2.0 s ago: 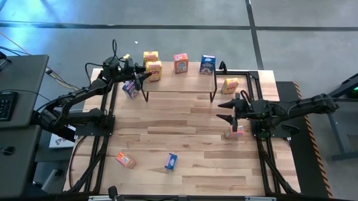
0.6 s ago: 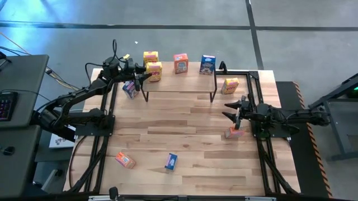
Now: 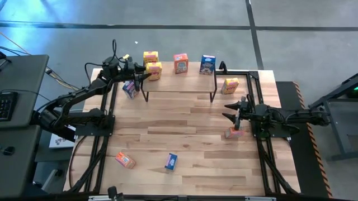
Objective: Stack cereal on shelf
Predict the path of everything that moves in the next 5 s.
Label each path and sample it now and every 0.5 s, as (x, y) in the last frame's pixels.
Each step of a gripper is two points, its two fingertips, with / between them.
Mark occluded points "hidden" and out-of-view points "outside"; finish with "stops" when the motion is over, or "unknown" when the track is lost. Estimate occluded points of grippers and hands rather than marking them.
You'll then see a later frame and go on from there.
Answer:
robot's left gripper: (150, 68)/(151, 74) (149, 69)/(151, 74) (149, 68)/(151, 73) (150, 68)/(152, 73) (148, 67)/(150, 72) (148, 66)/(150, 72) (147, 64)/(150, 71) (142, 63)/(146, 71) (140, 66)/(144, 74) (143, 67)/(147, 75) (144, 66)/(148, 74)

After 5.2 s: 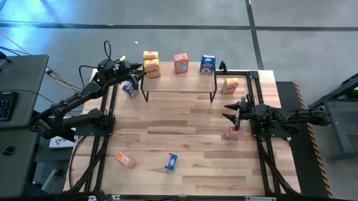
robot's left gripper: (142, 65)/(147, 72) (142, 67)/(146, 75) (145, 69)/(148, 78) (146, 69)/(150, 79) (158, 82)/(161, 91) (161, 87)/(165, 97) (165, 89)/(169, 100) stops
robot's right gripper: (222, 113)/(224, 106) (222, 113)/(224, 106) (222, 113)/(224, 106) (222, 113)/(224, 106) (222, 114)/(223, 106) (221, 116)/(223, 106) (222, 113)/(224, 103) (224, 115)/(224, 104) (234, 120)/(234, 110) (239, 131)/(240, 120) (239, 134)/(240, 122)

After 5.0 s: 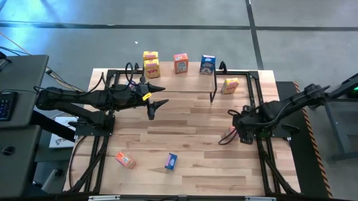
orange cereal box: (235, 132) hidden hidden hidden hidden hidden (220, 112) (213, 110) (199, 96) (190, 83) (187, 76)
robot's left gripper: (166, 89)/(169, 100) (165, 90)/(169, 100) (165, 90)/(168, 101) (165, 90)/(169, 101) (165, 87)/(169, 98) (163, 79)/(168, 90) (162, 77)/(167, 88) (162, 77)/(167, 88) (160, 73)/(166, 84) stops
robot's right gripper: (239, 134)/(240, 122) (238, 136)/(239, 125) (238, 135)/(239, 126) (238, 135)/(239, 128) (237, 136)/(238, 129) (228, 128)/(230, 121) (221, 116)/(222, 109) (215, 113)/(216, 107) (201, 100)/(201, 94) (193, 85)/(193, 79) (189, 77)/(189, 71)

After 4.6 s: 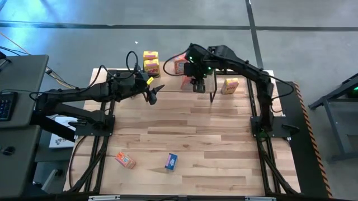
orange cereal box: (189, 81) (186, 75) (183, 72) stops
robot's right gripper: (191, 83)/(191, 77) (189, 77)/(189, 71) (185, 77)/(185, 71) (184, 76)/(184, 70) (185, 75)/(185, 69) (185, 75)/(185, 69) (185, 75)/(185, 69) (185, 74)/(185, 68) (184, 73)/(184, 64) (184, 72)/(184, 63) (185, 69)/(185, 61)

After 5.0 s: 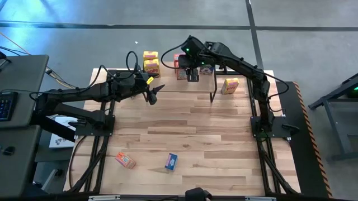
robot's left gripper: (159, 74)/(165, 84) (159, 74)/(165, 84) (159, 74)/(165, 84) (159, 74)/(165, 85) (144, 75)/(151, 83) (122, 75)/(131, 81) (117, 78)/(126, 82) (118, 80)/(127, 85) (119, 81)/(127, 86) (120, 81)/(128, 87) (121, 83)/(129, 88)
robot's right gripper: (185, 69)/(185, 61) (191, 67)/(191, 58) (204, 79)/(205, 70) (208, 82)/(209, 73) (210, 85)/(210, 76) (210, 83)/(211, 74) (210, 83)/(211, 73) (211, 79)/(212, 70) (211, 79)/(212, 70) (212, 76)/(214, 67) (212, 76)/(214, 67)

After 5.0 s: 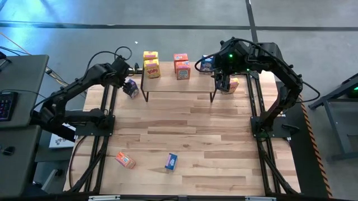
blue cereal box: (131, 89) (131, 89) (131, 89) (131, 89) (131, 89) (130, 90) (128, 92) (126, 96) (131, 101) (138, 104) (149, 104)
robot's left gripper: (121, 83)/(129, 88) (124, 81)/(132, 86) (123, 83)/(131, 88) (124, 84)/(131, 88) (124, 85)/(131, 89) (126, 86)/(130, 89) (123, 88)/(127, 91) (120, 93)/(123, 96) (124, 98)/(127, 102) (130, 102)/(133, 106) (141, 103)/(143, 107)

